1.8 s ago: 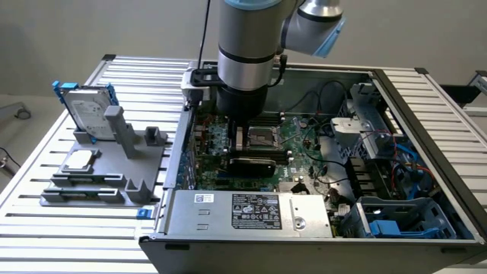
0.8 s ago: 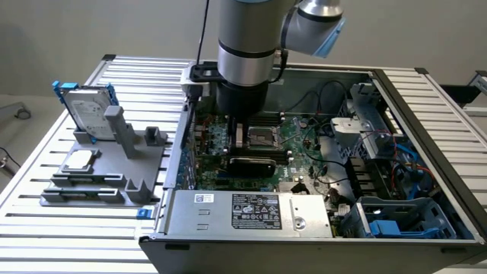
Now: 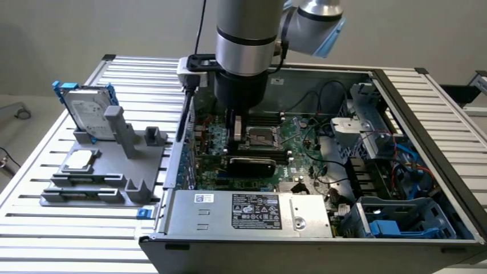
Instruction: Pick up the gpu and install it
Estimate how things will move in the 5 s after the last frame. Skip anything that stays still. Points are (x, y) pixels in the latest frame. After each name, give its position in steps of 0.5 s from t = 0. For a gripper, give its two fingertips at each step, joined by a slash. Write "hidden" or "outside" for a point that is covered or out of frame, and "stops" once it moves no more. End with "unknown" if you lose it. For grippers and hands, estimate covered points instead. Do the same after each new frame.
gripper: (233, 146)/(233, 146) (227, 146)/(227, 147) (221, 147)/(221, 147) (215, 149)/(215, 149) (210, 150)/(210, 150) (206, 150)/(206, 150) (204, 150)/(204, 150) (202, 148)/(202, 149) stops

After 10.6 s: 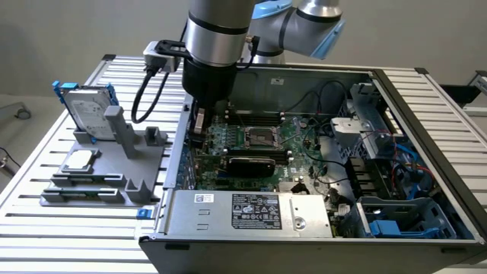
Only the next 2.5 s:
gripper: (197, 145)/(197, 146) (197, 145)/(197, 146) (199, 144)/(199, 144) (204, 143)/(204, 144) (211, 144)/(211, 144) (218, 144)/(218, 144)

